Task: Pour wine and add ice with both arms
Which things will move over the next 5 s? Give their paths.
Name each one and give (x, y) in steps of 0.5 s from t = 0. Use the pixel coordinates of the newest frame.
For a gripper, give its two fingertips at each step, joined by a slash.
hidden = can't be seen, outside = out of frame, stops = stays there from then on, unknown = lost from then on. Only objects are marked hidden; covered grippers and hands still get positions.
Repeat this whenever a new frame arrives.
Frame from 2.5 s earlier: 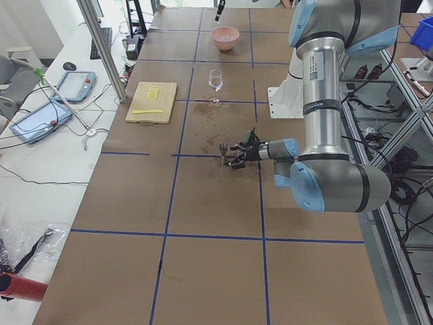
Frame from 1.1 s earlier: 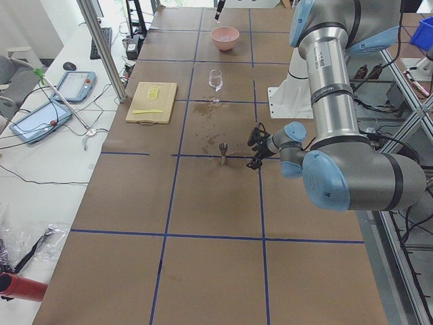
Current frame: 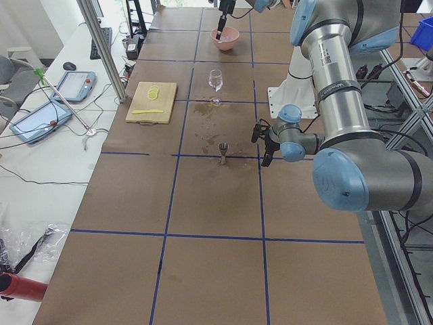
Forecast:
clear ice cube: (219, 41) (218, 50) (216, 59) (214, 66) (213, 68) (214, 73) (215, 80) hidden hidden hidden hidden
robot's left gripper: (263, 165)/(267, 151) (264, 160)/(268, 145) (257, 157)/(262, 142) (253, 153)/(259, 139) (249, 150)/(256, 136) (240, 145)/(248, 132) (224, 140)/(234, 129) (217, 139)/(227, 128) (196, 143)/(209, 134) (177, 149)/(191, 138) (163, 171)/(177, 156)
robot's right gripper: (217, 40)/(217, 41) (217, 50)/(217, 49) (213, 58)/(213, 58) (212, 65)/(212, 65) (211, 68)/(211, 68) (211, 68)/(211, 68) (211, 69)/(211, 68) (212, 68)/(212, 66) (212, 59)/(213, 56) (203, 41)/(205, 36) (203, 30)/(203, 23)

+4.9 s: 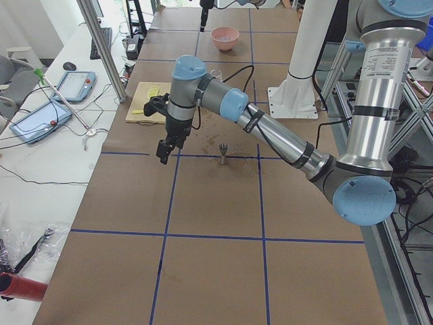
robot's left gripper: (164, 164)/(179, 150) (165, 193)/(177, 174) (168, 205)/(179, 184) (174, 218)/(183, 196) (181, 233)/(187, 210) (181, 239)/(186, 215) stops
robot's right gripper: (202, 32)/(203, 25) (203, 19)/(201, 11) (208, 6)/outside (214, 4)/outside stops

